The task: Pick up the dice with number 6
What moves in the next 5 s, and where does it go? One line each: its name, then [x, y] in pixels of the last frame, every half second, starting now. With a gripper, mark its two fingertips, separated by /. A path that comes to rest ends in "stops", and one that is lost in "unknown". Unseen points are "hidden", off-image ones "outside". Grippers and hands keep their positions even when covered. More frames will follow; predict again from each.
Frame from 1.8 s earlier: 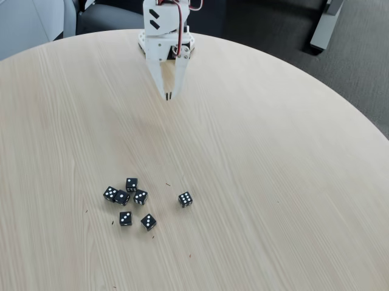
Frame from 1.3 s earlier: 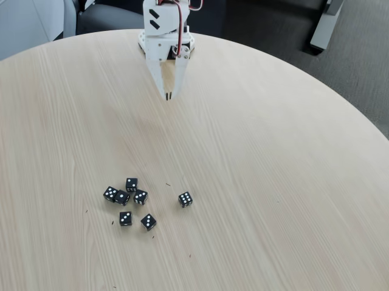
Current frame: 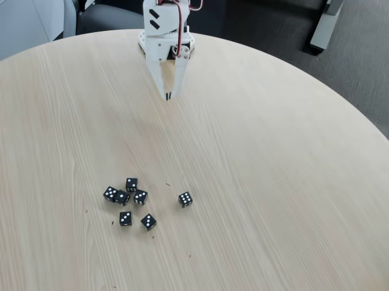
white robot gripper: [167, 99]/[170, 99] [167, 97]/[177, 98] [169, 124]/[184, 130] [171, 162]/[193, 174] [168, 182]/[192, 200] [172, 182]/[196, 201] [184, 181]/[209, 200] [177, 181]/[202, 202] [166, 182]/[189, 205] [176, 181]/[201, 202] [175, 182]/[196, 202]

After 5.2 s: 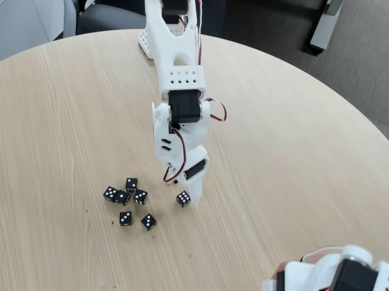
black die with white pips: [184, 199] [181, 198] [178, 194] [170, 182] [163, 173] hidden [168, 72] [169, 88] [169, 96] stops
white robot gripper: [176, 183]/[195, 202] [175, 184]/[190, 205] [175, 184]/[182, 203] [169, 178]/[174, 190] [162, 169]/[167, 181] outside [160, 75]/[177, 75] [161, 91]/[176, 91] [162, 100]/[176, 100] stops

